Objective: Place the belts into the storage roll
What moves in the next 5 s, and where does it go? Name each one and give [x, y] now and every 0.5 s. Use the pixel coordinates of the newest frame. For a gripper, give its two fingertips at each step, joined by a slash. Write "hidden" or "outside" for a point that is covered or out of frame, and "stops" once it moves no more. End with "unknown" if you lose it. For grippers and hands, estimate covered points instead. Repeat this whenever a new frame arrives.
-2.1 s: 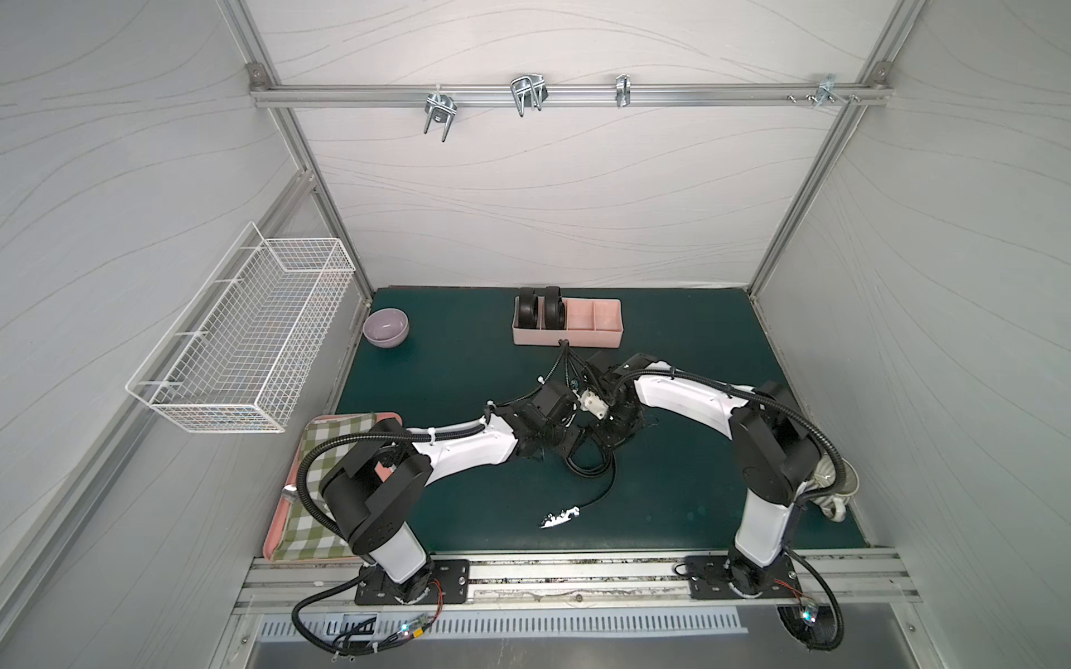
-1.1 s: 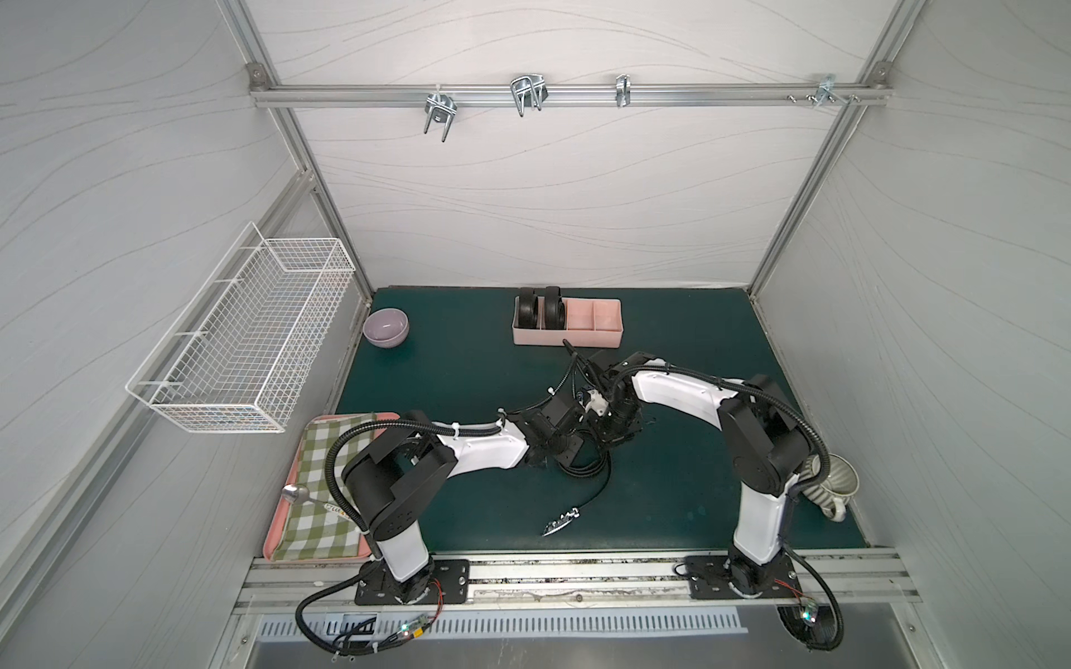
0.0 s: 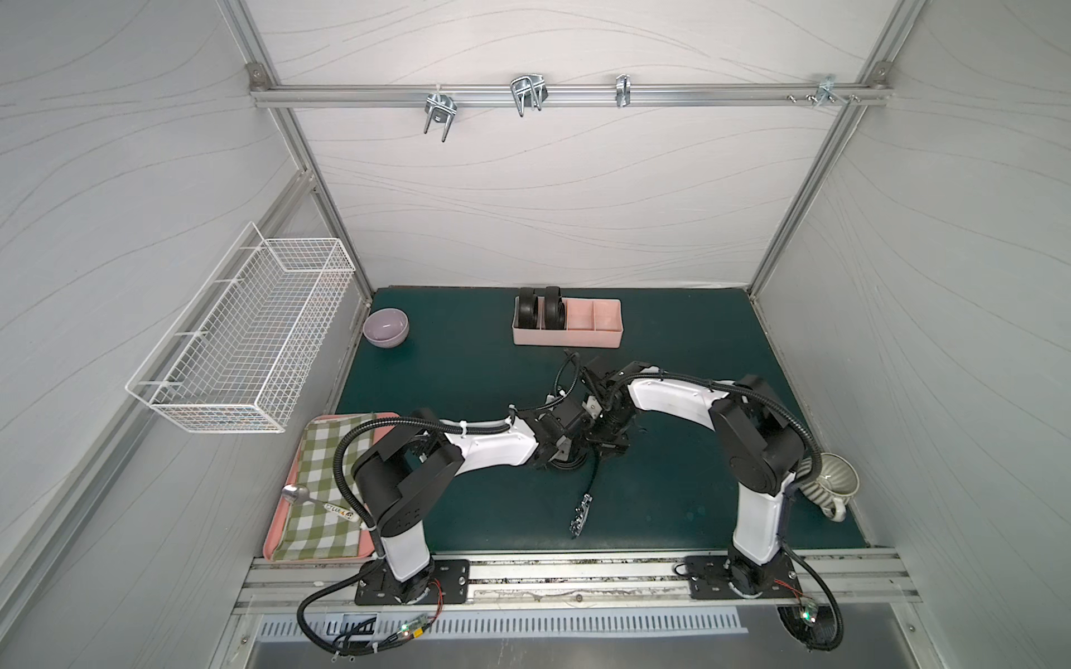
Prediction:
black belt with silver buckle: [577, 462] [572, 463] [565, 463] [576, 457] [600, 434] [613, 437] [613, 440] [610, 440] [604, 429] [598, 420] [593, 418]
left gripper: [567, 463]/[581, 453] [566, 465]/[579, 455] [560, 460]/[572, 448] [567, 436]/[572, 412] [578, 445]/[580, 431] [594, 437]/[598, 423] [596, 438]/[603, 425] [596, 437]/[604, 424] [593, 432]/[601, 417] stops
right gripper: [592, 452]/[604, 452] [584, 458]/[596, 458] [578, 458]/[590, 460] [588, 452]/[598, 452] [613, 436]/[623, 427] [627, 440]/[638, 432] [627, 442]/[637, 433] [625, 442]/[635, 433] [622, 434]/[627, 423] [615, 428]/[616, 415] [606, 428]/[608, 415]

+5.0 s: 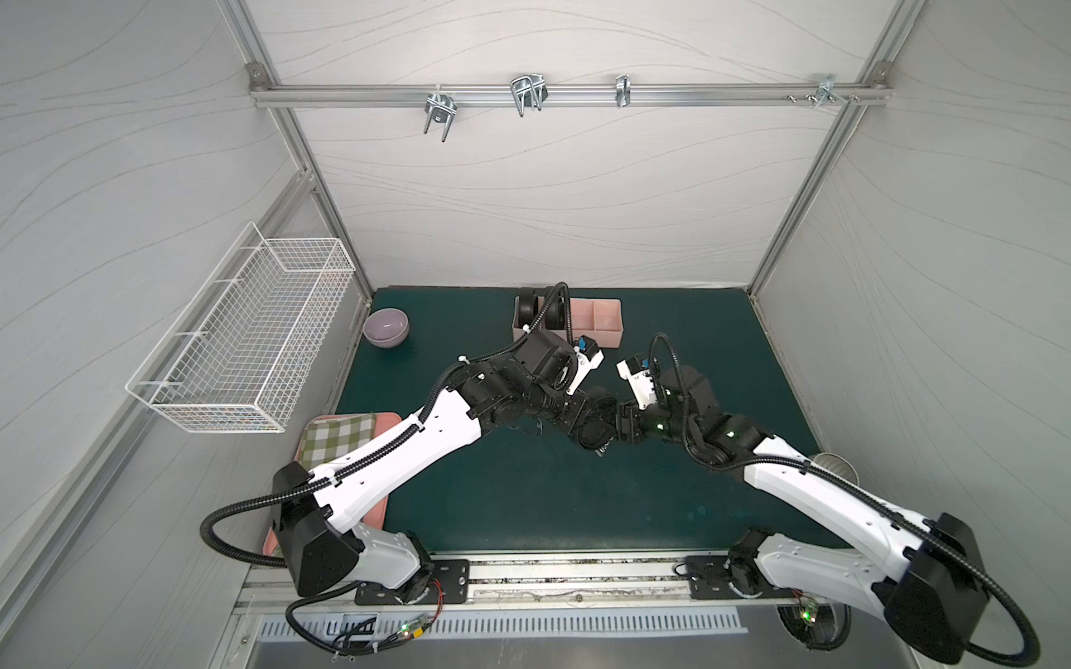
black belt with silver buckle: [592, 418] [592, 416] [596, 410] [601, 404] [608, 422] [605, 433] [607, 432] [606, 434] [606, 436] [602, 414] [596, 380]
left gripper: [587, 426]/[596, 411] [587, 425]/[596, 410] [586, 427]/[595, 409] [579, 439]/[589, 415] [592, 435]/[603, 413] [598, 440]/[607, 425] [601, 440]/[610, 425] [597, 439]/[607, 426] [595, 438]/[605, 426] [592, 416]/[603, 407] [588, 384]/[601, 378]
right gripper: [606, 428]/[607, 415] [604, 430]/[606, 416] [609, 425]/[612, 411] [612, 422]/[615, 407] [615, 433]/[621, 420] [610, 443]/[617, 429] [613, 442]/[620, 428] [616, 444]/[623, 429] [618, 446]/[624, 430] [628, 443]/[631, 424] [643, 438]/[640, 416]

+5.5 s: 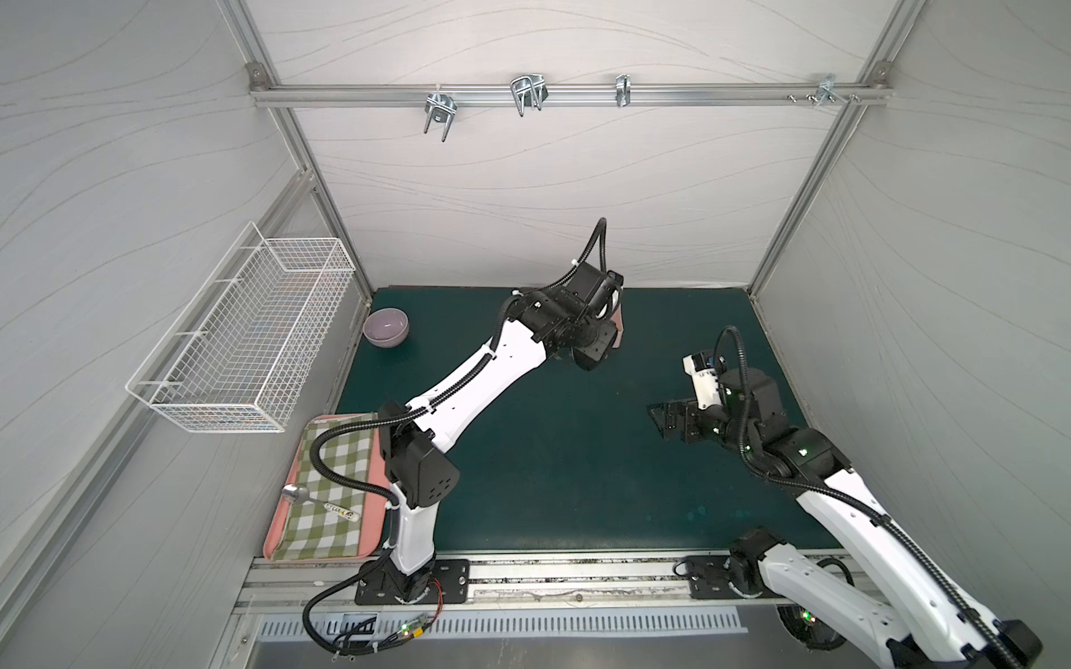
black belt with silver buckle: [591, 348] [586, 332] [582, 316] stops
left gripper: [584, 353]/[599, 351] [580, 338]/[595, 337] [576, 322]/[592, 322] [576, 321]/[591, 321] [574, 321]/[589, 321] [581, 321]/[594, 321] [584, 324]/[597, 324] [582, 314]/[601, 308] [474, 383]/[472, 361] [460, 403]/[459, 382] [458, 406]/[456, 386]
right gripper: [658, 433]/[649, 408] [662, 438]/[653, 413] [665, 442]/[657, 417] [666, 443]/[658, 418] [666, 445]/[658, 420] [666, 445]/[658, 420] [666, 445]/[656, 420] [674, 428]/[669, 405] [698, 390]/[703, 370] [695, 408]/[698, 385] [686, 406]/[687, 383]

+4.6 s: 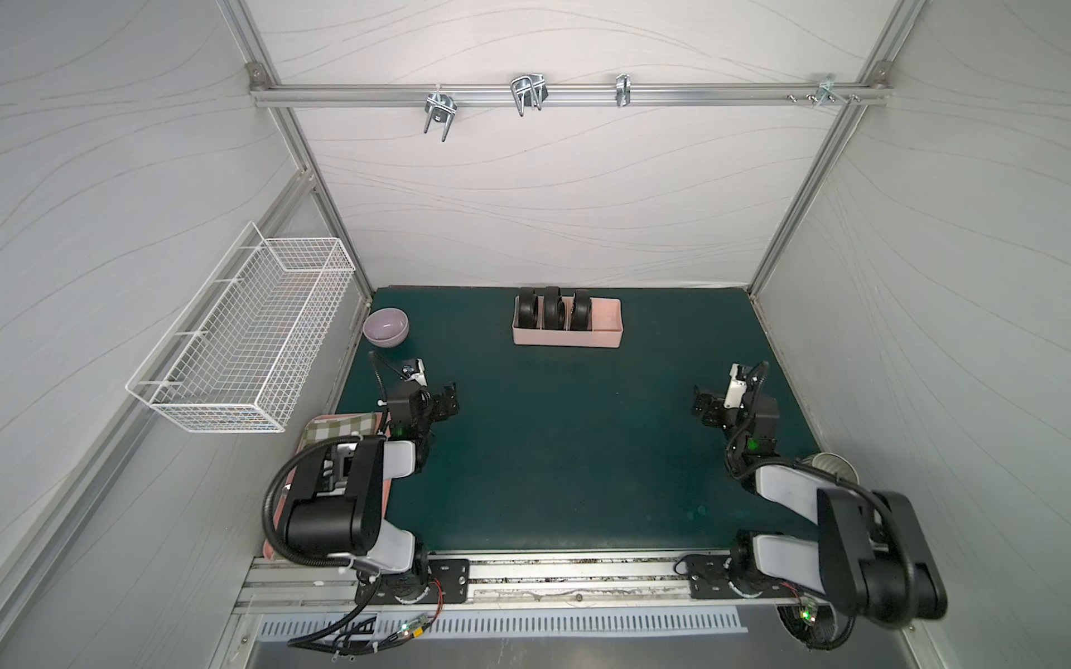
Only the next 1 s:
right gripper: [694, 413]/[696, 390] [682, 403]/[683, 381] [676, 398]/[676, 376]

